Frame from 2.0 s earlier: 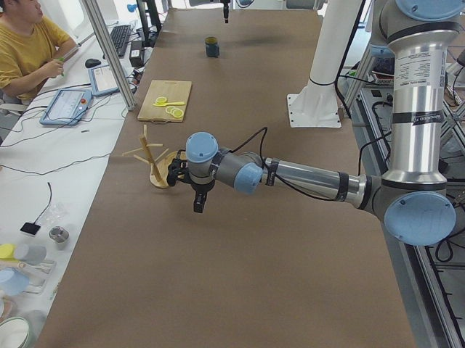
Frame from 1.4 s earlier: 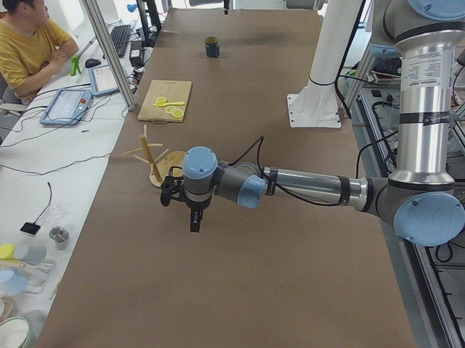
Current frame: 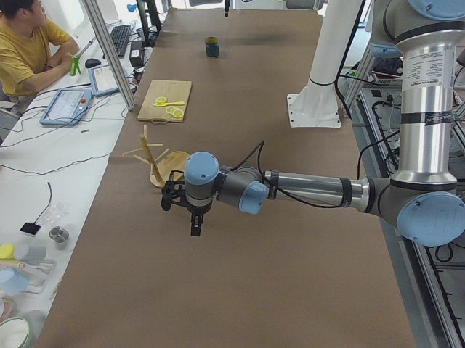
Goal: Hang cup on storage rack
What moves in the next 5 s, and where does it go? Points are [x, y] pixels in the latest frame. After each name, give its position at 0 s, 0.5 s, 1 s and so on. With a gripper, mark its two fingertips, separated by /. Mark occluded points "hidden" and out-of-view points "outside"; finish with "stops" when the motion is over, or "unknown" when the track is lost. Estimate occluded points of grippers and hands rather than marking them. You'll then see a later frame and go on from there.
dark blue cup with yellow inside: [212, 47] [212, 47] [212, 47] [212, 47] [212, 48] [211, 48] [213, 56] [218, 74] [223, 90] [228, 101] [230, 108]
left gripper: [195, 236]/[196, 233] [195, 236]/[196, 232] [195, 235]/[196, 232] [195, 235]/[195, 231] [195, 235]/[195, 231] [195, 234]/[195, 231] [194, 233]/[195, 230] [193, 231]/[194, 228] [192, 229]/[193, 226] [192, 228]/[193, 225] [196, 209]/[197, 206]
right gripper: [227, 17]/[227, 16] [222, 24]/[222, 22] [217, 30]/[217, 28] [213, 35]/[213, 33] [211, 38]/[211, 36] [209, 41]/[209, 39] [211, 50]/[211, 47] [217, 68]/[217, 66] [223, 82]/[223, 80] [227, 91]/[227, 89] [226, 86]/[226, 84]

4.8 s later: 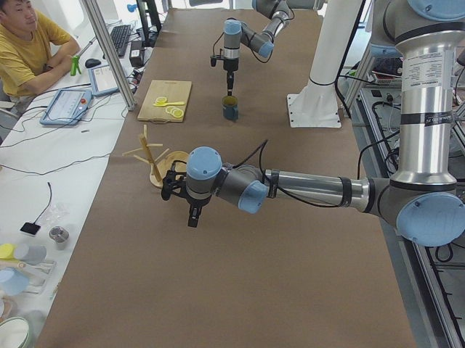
dark blue cup with yellow inside: [230, 108] hidden hidden hidden [230, 108] [230, 108] [229, 107] [225, 105] [211, 98] [189, 100] [165, 104]
left gripper: [192, 227]/[193, 224] [201, 186]/[202, 183] [210, 145]/[210, 142] [221, 127]/[221, 124] [232, 117]/[232, 114] [232, 116]/[231, 112] [231, 114]/[231, 111] [227, 112]/[228, 109] [216, 105]/[217, 103] [195, 104]/[197, 102] [172, 105]/[174, 102]
right gripper: [230, 96]/[230, 94] [222, 73]/[222, 71] [215, 50]/[215, 48] [213, 43]/[213, 41] stops

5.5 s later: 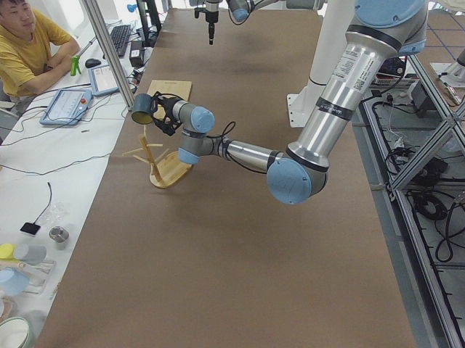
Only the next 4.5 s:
dark blue cup with yellow inside: [143, 109] [144, 118] [144, 126] [145, 133] stops
left gripper: [150, 107]/[153, 103] [150, 113]/[153, 110] [150, 119]/[153, 117] [152, 127]/[155, 124] [163, 137]/[166, 134] [176, 150]/[180, 147] [172, 193]/[172, 190] [167, 237]/[163, 234] [178, 251]/[176, 247] [198, 250]/[198, 246]
right gripper: [211, 45]/[211, 43] [211, 45]/[211, 43] [211, 45]/[211, 44] [211, 46]/[211, 44] [211, 47]/[211, 45] [211, 47]/[211, 45] [210, 35]/[211, 34] [210, 24]/[211, 22] [217, 21]/[217, 19] [226, 22]/[226, 20]

